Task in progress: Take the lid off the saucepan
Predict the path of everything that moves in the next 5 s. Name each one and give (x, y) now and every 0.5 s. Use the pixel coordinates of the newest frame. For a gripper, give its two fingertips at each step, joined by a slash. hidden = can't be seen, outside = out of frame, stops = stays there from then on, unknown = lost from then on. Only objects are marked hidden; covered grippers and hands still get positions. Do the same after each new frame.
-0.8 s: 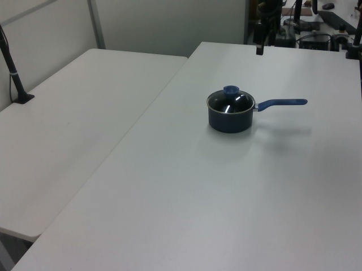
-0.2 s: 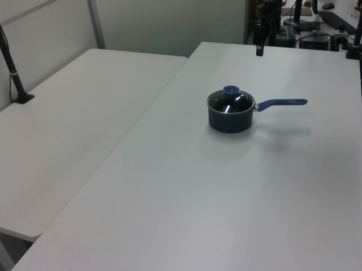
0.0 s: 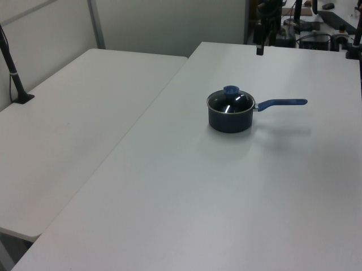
glass lid with blue knob: (231, 100) (231, 100) (231, 100) (231, 100) (231, 100) (231, 100) (230, 101) (230, 102) (230, 96) (242, 83) (258, 75)
gripper: (271, 47)/(260, 56) (268, 47)/(257, 56) (268, 43)/(258, 52) (252, 64)/(242, 74) (234, 81)/(224, 92) (235, 86)/(225, 98) (233, 89)/(225, 99) (232, 90)/(226, 98) (232, 85)/(226, 93) (240, 72)/(234, 81) (261, 62)/(256, 70)

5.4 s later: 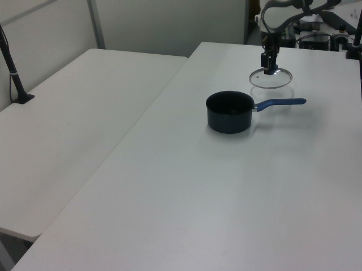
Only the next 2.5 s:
glass lid with blue knob: (270, 77) (270, 85) (269, 88) stops
gripper: (273, 67)/(267, 74) (271, 76)/(266, 84) (271, 77)/(266, 85) (273, 78)/(266, 88) (270, 62)/(263, 72) (269, 57)/(262, 67)

